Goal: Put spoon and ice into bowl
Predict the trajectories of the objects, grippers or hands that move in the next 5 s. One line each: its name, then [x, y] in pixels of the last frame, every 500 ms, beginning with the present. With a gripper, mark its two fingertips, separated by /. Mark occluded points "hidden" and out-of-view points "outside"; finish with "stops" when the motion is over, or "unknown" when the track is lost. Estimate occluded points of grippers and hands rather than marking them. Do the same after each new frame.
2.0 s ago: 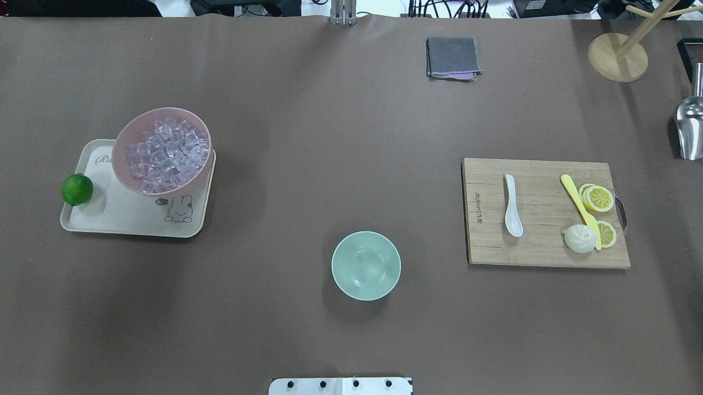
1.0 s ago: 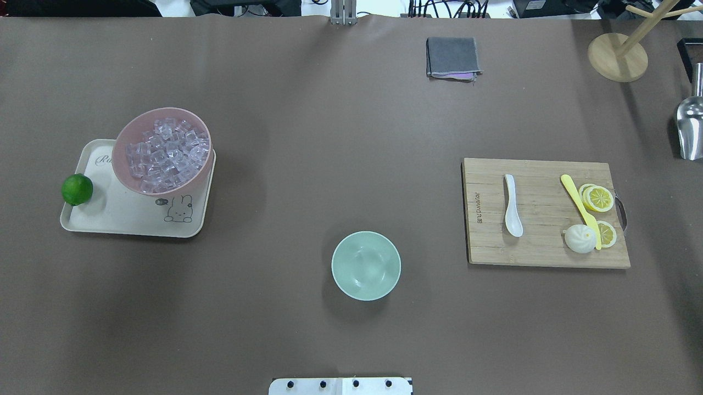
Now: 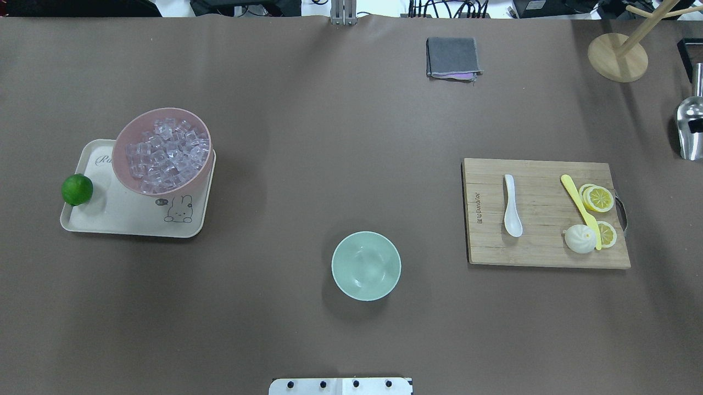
robot's left gripper: outside outside/[35, 104] [101, 116]/[139, 129] [146, 140]/[183, 152] [165, 142]/[198, 153] [169, 144]/[198, 154] [174, 144]/[202, 154] [178, 147]/[204, 155] [184, 150]/[208, 158] [191, 151]/[203, 156] [191, 144]/[203, 148]
robot's right gripper: [692, 127]/outside [599, 133]/[637, 122] [556, 150]/[596, 141] [545, 155]/[586, 146] [543, 156]/[584, 147] [540, 158]/[581, 148] stops

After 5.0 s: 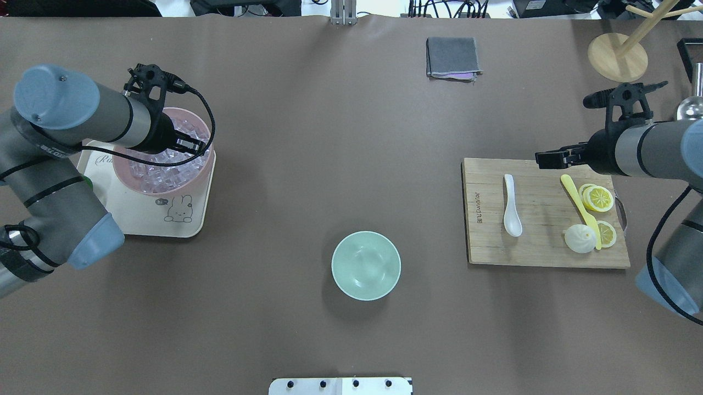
clear ice cube: [201, 149] [241, 166] [281, 182] [355, 243] [360, 275] [365, 281] stops
white ceramic spoon: [512, 207] [512, 207] [512, 207] [512, 207] [512, 207] [512, 207] [512, 207] [512, 207] [512, 207] [504, 205] [487, 198]
robot's left gripper: [191, 144]/[203, 148] [205, 129]/[218, 131] [276, 185]/[289, 184] [354, 242]/[366, 240] [352, 251]/[370, 250] [326, 222]/[366, 221] [186, 143]/[226, 145] [56, 119]/[97, 132] [38, 118]/[79, 132] stops
robot's right gripper: [538, 158]/[579, 148] [537, 159]/[577, 149] [531, 161]/[571, 150] [527, 161]/[566, 150] [526, 161]/[565, 150] [525, 162]/[565, 153] [517, 171]/[558, 169] [506, 189]/[542, 189] [503, 202]/[527, 201] [501, 202]/[513, 201] [490, 195]/[493, 195]

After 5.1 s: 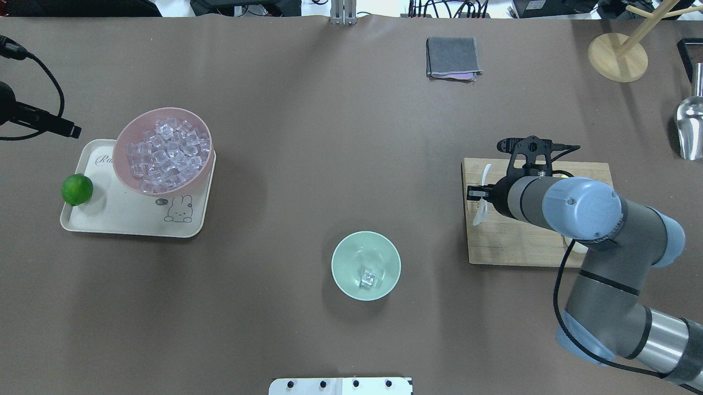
white ceramic spoon: [482, 196] [420, 208] [385, 242] [379, 261] stops
robot's left gripper: [38, 119]/[78, 133] [39, 118]/[79, 131] [41, 116]/[81, 129] [44, 113]/[84, 126] [40, 111]/[80, 123] outside/[28, 116] outside outside outside outside outside
robot's right gripper: [480, 191]/[483, 191] [421, 200]/[424, 201] [389, 232]/[392, 233] [389, 243]/[393, 244] [378, 231]/[417, 237] [410, 182]/[455, 184] [498, 135]/[543, 126] [640, 113]/[682, 96] outside outside outside

